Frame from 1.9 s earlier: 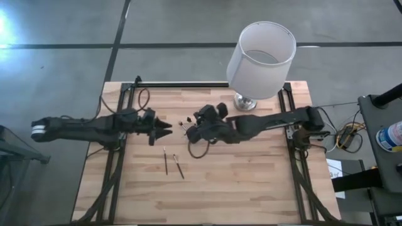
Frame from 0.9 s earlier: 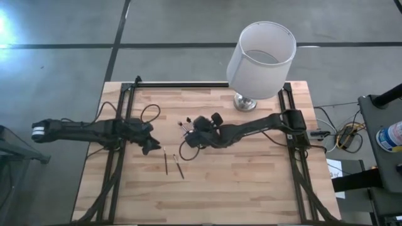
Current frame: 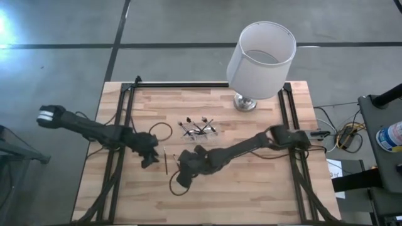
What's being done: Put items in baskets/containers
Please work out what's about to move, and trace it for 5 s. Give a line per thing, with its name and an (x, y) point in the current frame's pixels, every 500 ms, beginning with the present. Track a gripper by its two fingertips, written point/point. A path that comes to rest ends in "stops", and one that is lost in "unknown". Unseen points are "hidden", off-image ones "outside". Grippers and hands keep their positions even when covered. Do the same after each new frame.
robot's left gripper: (158, 155)/(159, 160) (163, 155)/(165, 161) (166, 155)/(167, 161) (166, 155)/(167, 161) (166, 155)/(167, 161) (159, 159)/(159, 165) (154, 159)/(155, 165) (154, 158)/(155, 164) (159, 162)/(159, 168) (166, 159)/(166, 162) (170, 161)/(170, 163)
robot's right gripper: (181, 167)/(185, 161) (178, 163)/(182, 157) (179, 163)/(183, 157) (176, 168)/(175, 161) (176, 166)/(173, 159) (178, 166)/(174, 160) (181, 166)/(178, 161) (184, 166)/(184, 166) (185, 162)/(185, 161) (183, 163)/(183, 163) (183, 164)/(183, 164)

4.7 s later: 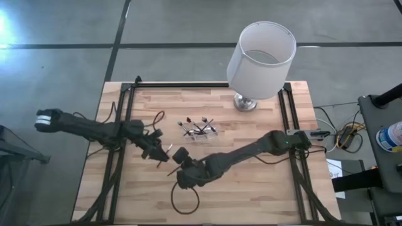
thin makeup brush with brown tip: (178, 168) (180, 173) (181, 178) (182, 180) (181, 180) (179, 179) (179, 178) (179, 178) (178, 178) (180, 178) (182, 179)
robot's left gripper: (168, 159)/(167, 161) (171, 161)/(171, 163) (170, 163)/(170, 166) (169, 167)/(169, 170) (175, 173)/(174, 177) (176, 175)/(175, 179) (179, 174)/(178, 179) (179, 174)/(179, 179) (170, 169)/(170, 175) stops
robot's right gripper: (182, 164)/(182, 164) (185, 172)/(185, 172) (187, 185)/(185, 179) (191, 183)/(191, 179) (191, 179)/(191, 178) (186, 177)/(186, 176) (186, 176)/(186, 176) (187, 177)/(187, 177) (186, 178)/(185, 172) (187, 178)/(186, 173) (194, 177)/(193, 176)

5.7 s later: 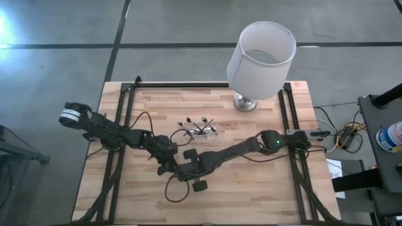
thin makeup brush with brown tip: (181, 176) (180, 176) (180, 176) (180, 175) (181, 172) (182, 170) (182, 167) (183, 168) (180, 164) (181, 162) (182, 159)
robot's left gripper: (178, 167)/(177, 173) (180, 171)/(181, 176) (182, 170)/(182, 176) (182, 168)/(183, 175) (182, 168)/(182, 172) (181, 169)/(180, 170) (184, 167)/(184, 167) (183, 161)/(183, 161) (178, 167)/(178, 167) (178, 166)/(178, 166) (179, 157)/(179, 157)
robot's right gripper: (190, 172)/(190, 172) (188, 170)/(188, 170) (191, 170)/(191, 169) (199, 169)/(198, 163) (208, 181)/(207, 175) (209, 180)/(209, 176) (212, 167)/(213, 164) (216, 165)/(217, 163) (199, 165)/(200, 165) (194, 165)/(194, 165) (198, 162)/(198, 162)

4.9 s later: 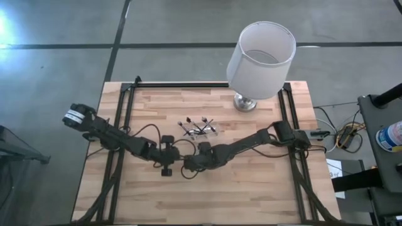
thin makeup brush with brown tip: (182, 159) (182, 158) (182, 157) (182, 157) (184, 155) (183, 145) (180, 117) (180, 111) (188, 116) (189, 116) (197, 117)
robot's left gripper: (180, 158)/(180, 158) (177, 155)/(177, 155) (178, 156)/(178, 162) (180, 157)/(179, 160) (180, 156)/(180, 157) (181, 146)/(181, 147) (176, 126)/(176, 126) (175, 121)/(175, 121) (183, 126)/(183, 126) (184, 126)/(184, 126) (186, 124)/(186, 128)
robot's right gripper: (197, 162)/(198, 162) (198, 163)/(198, 163) (199, 163)/(199, 163) (198, 163)/(198, 163) (199, 152)/(199, 152) (213, 142)/(213, 142) (192, 129)/(197, 125) (183, 118)/(187, 113) (183, 116)/(188, 111) (184, 114)/(187, 111) (189, 109)/(189, 109)

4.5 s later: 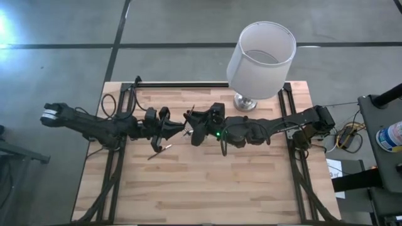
thin makeup brush with brown tip: (189, 116) (197, 117) (198, 118) (192, 121) (189, 124) (189, 126) (188, 127) stops
thin makeup brush with pale tip: (160, 152) (160, 152) (160, 152) (160, 152) (160, 152) (161, 153) (163, 156) (166, 158) (166, 167) (165, 175) (165, 177)
robot's left gripper: (184, 126)/(184, 126) (186, 124)/(186, 128) (171, 131)/(173, 136) (163, 133)/(165, 137) (157, 137)/(160, 141) (156, 143)/(158, 147) (155, 144)/(157, 147) (164, 151)/(167, 155) (174, 161)/(175, 165) (156, 167)/(157, 172) (157, 166)/(158, 171)
robot's right gripper: (184, 114)/(187, 111) (189, 109)/(189, 109) (197, 119)/(198, 119) (188, 116)/(189, 115) (187, 118)/(188, 118) (183, 121)/(189, 117) (190, 140)/(194, 134) (192, 144)/(196, 139) (190, 155)/(193, 149) (173, 180)/(173, 173) (177, 178)/(177, 174)

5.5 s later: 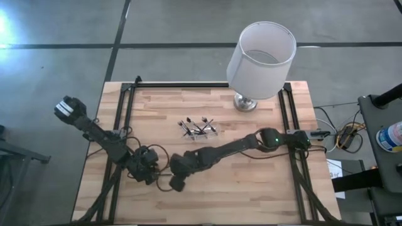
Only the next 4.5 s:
thin makeup brush with pale tip: (165, 175) (165, 175) (164, 175) (164, 176) (164, 173) (164, 165) (165, 158) (160, 143) (157, 127) (168, 126)
robot's left gripper: (158, 165)/(159, 170) (158, 165)/(159, 170) (158, 165)/(160, 170) (158, 165)/(160, 170) (155, 171)/(156, 178) (154, 173)/(155, 180) (158, 171)/(159, 171) (162, 144)/(162, 145) (158, 139)/(158, 139) (170, 137)/(169, 137)
robot's right gripper: (175, 176)/(175, 175) (177, 178)/(177, 178) (175, 173)/(175, 173) (178, 175)/(178, 175) (178, 174)/(178, 174) (178, 174)/(178, 174) (181, 162)/(181, 162) (192, 138)/(194, 136) (165, 136)/(171, 128) (164, 127)/(170, 119)

